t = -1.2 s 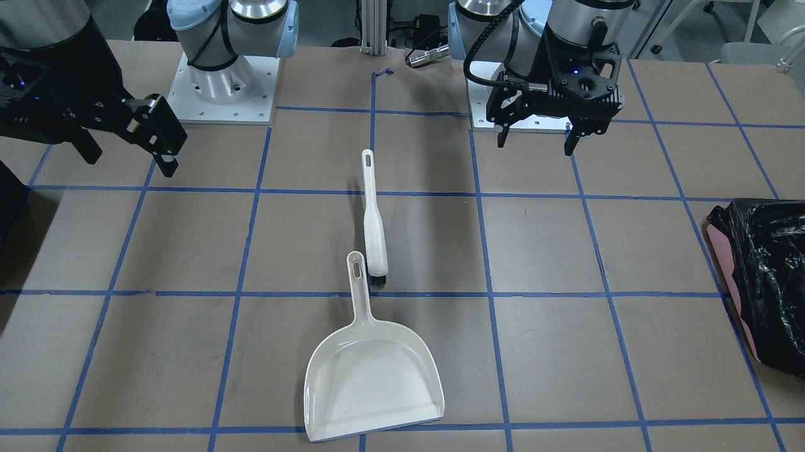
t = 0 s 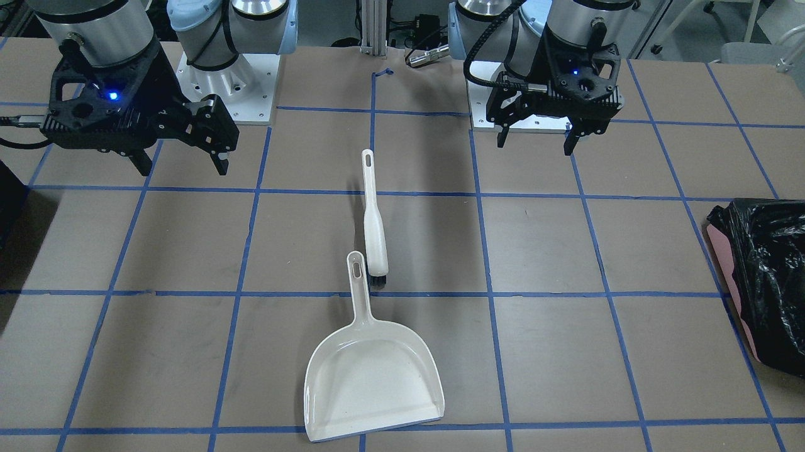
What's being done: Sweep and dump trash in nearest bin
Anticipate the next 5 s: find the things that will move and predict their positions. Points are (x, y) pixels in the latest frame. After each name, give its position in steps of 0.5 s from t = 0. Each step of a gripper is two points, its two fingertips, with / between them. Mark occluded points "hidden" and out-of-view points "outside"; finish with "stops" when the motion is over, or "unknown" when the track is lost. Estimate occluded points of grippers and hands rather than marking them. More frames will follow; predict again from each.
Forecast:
robot's left gripper: (564, 152)/(503, 145) (564, 153)/(503, 147) (565, 154)/(503, 148) (565, 154)/(504, 148) (565, 153)/(504, 147) (565, 152)/(504, 146) (563, 150)/(502, 144) (570, 144)/(508, 138) (588, 146)/(526, 141) (597, 149)/(535, 145) (596, 150)/(535, 146)

